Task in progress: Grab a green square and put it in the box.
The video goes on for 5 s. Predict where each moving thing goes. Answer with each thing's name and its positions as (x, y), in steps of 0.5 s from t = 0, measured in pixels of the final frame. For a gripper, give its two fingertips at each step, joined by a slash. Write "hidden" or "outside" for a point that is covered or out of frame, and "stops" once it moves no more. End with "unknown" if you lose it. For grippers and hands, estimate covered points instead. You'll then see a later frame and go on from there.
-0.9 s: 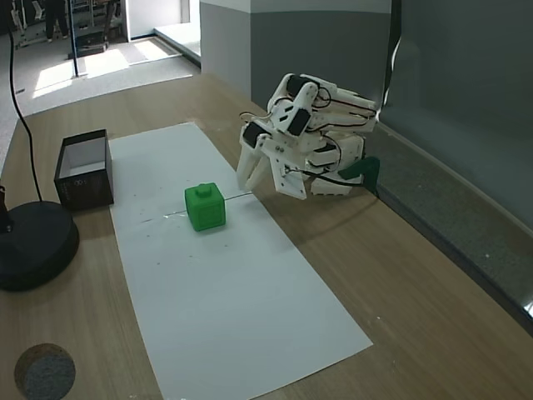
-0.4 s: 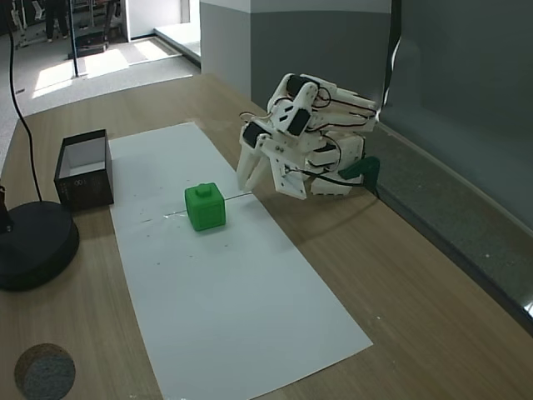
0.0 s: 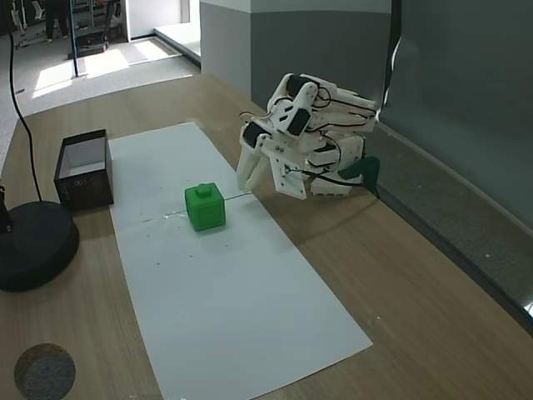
green cube block: (205, 207) (205, 207) (205, 207) (205, 207) (205, 207) (205, 204) (186, 183) hidden hidden (83, 170) (83, 170)
gripper: (244, 192)/(244, 192) (249, 196)/(249, 196) (226, 183)/(221, 180) (222, 155)/(181, 148) (228, 188)/(188, 205) (226, 207)/(197, 217) (174, 167)/(151, 167) (88, 107)/(74, 95) (89, 158)/(70, 145) (94, 138)/(86, 133) (147, 5)/outside

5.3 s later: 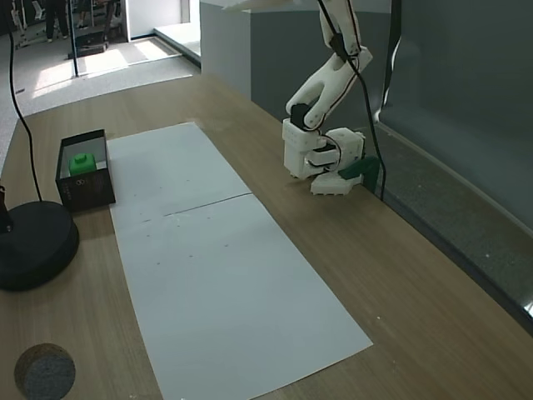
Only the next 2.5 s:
gripper: (220, 13)/(215, 5) (231, 76)/(227, 68) (216, 105)/(212, 98) (202, 135)/(198, 129) (202, 168)/(197, 163) (226, 184)/(226, 184)

